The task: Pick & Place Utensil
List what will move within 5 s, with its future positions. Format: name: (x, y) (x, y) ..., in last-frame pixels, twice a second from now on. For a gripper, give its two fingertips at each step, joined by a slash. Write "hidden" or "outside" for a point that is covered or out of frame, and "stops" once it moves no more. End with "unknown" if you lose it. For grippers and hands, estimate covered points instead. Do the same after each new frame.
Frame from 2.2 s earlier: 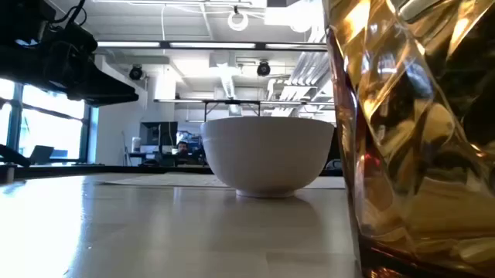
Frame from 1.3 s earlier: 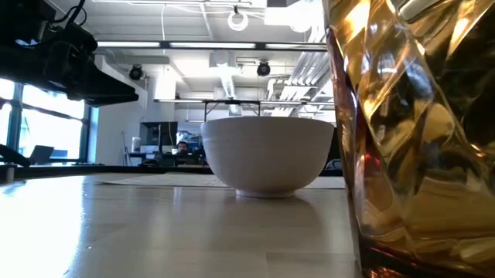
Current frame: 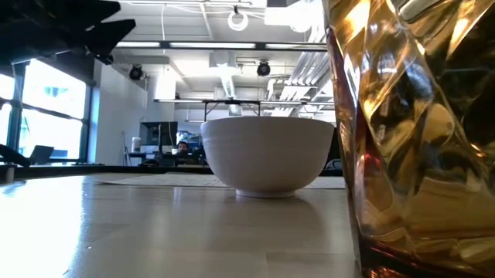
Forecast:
white bowl: (267, 154) (267, 154) (267, 154) (267, 154) (267, 154) (267, 154) (266, 154) (265, 154) (264, 138) (260, 124) (257, 142)
robot's left gripper: (135, 24)/(120, 8) (170, 21)/(156, 4) (218, 34)/(204, 9) (236, 40)/(215, 18) (258, 100)/(244, 91) (269, 135)/(258, 132) (265, 135)/(261, 133) (263, 134)/(262, 133) (256, 107)/(256, 107) (264, 114)/(264, 114) (267, 138)/(267, 138)

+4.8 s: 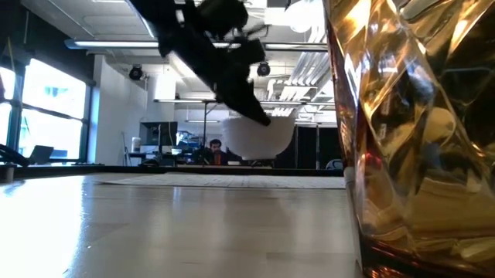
white bowl: (258, 137) (257, 148) (257, 159) stops
robot's left gripper: (268, 125)/(268, 125) (270, 148)/(270, 148) (269, 152)/(269, 152) (272, 144)/(273, 144) (272, 135)/(274, 134) (269, 32)/(265, 20) (205, 46)/(188, 35) (124, 93)/(100, 84) (134, 89)/(114, 80) (154, 68)/(141, 56) (170, 66)/(164, 55)
robot's right gripper: (381, 123)/(378, 124) (381, 124)/(378, 125) (381, 124)/(378, 125) (381, 124)/(378, 125) (381, 124)/(378, 125) (381, 124)/(378, 125) (380, 122)/(378, 123) (374, 68)/(371, 74) (409, 49)/(400, 58) (463, 33)/(443, 50) outside

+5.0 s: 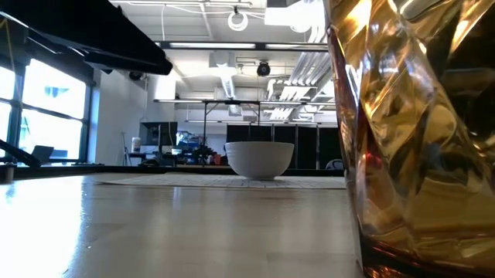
amber faceted glass: (437, 120) (437, 120) (437, 120) (423, 120) (391, 119) (368, 117) (368, 117) (361, 117) (326, 116) (294, 114) (274, 112)
robot's left gripper: (170, 66)/(164, 55) (189, 113)/(181, 106) (180, 118)/(164, 107) (210, 108)/(186, 89) (195, 148)/(164, 138) (188, 161)/(157, 153) (181, 162)/(146, 153) (186, 152)/(151, 141) (190, 150)/(156, 138) (198, 148)/(171, 138) (202, 152)/(179, 144)
robot's right gripper: outside outside outside/(472, 168) outside/(408, 129) (454, 74)/(368, 123) outside/(411, 124) outside/(437, 191) outside/(361, 164) (420, 89)/(288, 141) (331, 103)/(263, 149) (284, 154)/(233, 176)

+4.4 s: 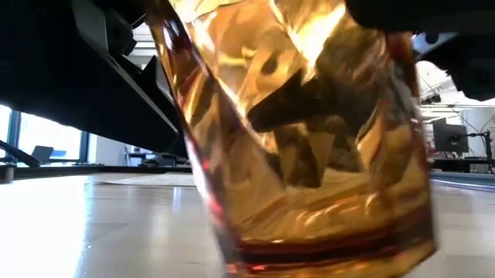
amber faceted glass: (299, 114) (278, 113) (257, 111) (245, 96) (285, 56) (319, 42) (330, 92) (339, 128) (334, 147) (329, 155) (329, 155)
robot's left gripper: (196, 148)/(168, 138) (202, 149)/(178, 139) (201, 157)/(180, 152) (184, 185)/(162, 187) (160, 161)/(137, 158) (160, 163)/(138, 160) (159, 164)/(137, 160) (163, 163)/(142, 159) (167, 158)/(147, 155) (153, 163)/(126, 158) (154, 162)/(127, 156)
robot's right gripper: (328, 84)/(261, 139) (303, 161)/(246, 183) (249, 47)/(212, 130) (210, 55)/(209, 134) (260, 47)/(276, 79) (304, 53)/(331, 59) (323, 113)/(352, 109) (323, 134)/(349, 136) (316, 156)/(341, 157) (312, 162)/(337, 164) (314, 171)/(340, 172)

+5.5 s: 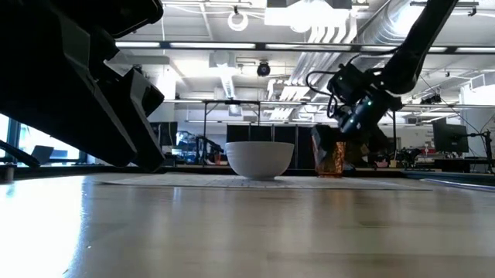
purple metal straw: (464, 185) (464, 185) (464, 185) (464, 185) (464, 185) (464, 185) (464, 186) (418, 149) (332, 100) (334, 93) (333, 117)
robot's right gripper: (321, 167)/(347, 168) (341, 165)/(369, 169) (412, 181)/(441, 176) (435, 194)/(464, 193) (439, 199)/(451, 199) (442, 199)/(448, 199) (440, 197)/(440, 197) (374, 136)/(374, 136) (332, 75)/(333, 75) (343, 58)/(343, 58) (331, 82)/(332, 82)

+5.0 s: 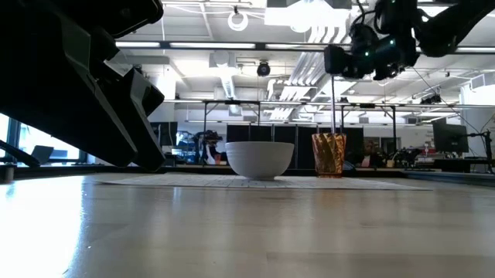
purple metal straw: (333, 117) (330, 125) (312, 131) stops
robot's left gripper: (154, 162)/(128, 156) (153, 163)/(129, 155) (153, 163)/(131, 153) (165, 140)/(153, 121) outside outside outside outside outside outside outside
robot's right gripper: (331, 82)/(332, 82) (321, 88)/(328, 88) (319, 60)/(330, 63) (321, 27)/(320, 43) (354, 25)/(343, 45) (351, 29)/(342, 48) stops

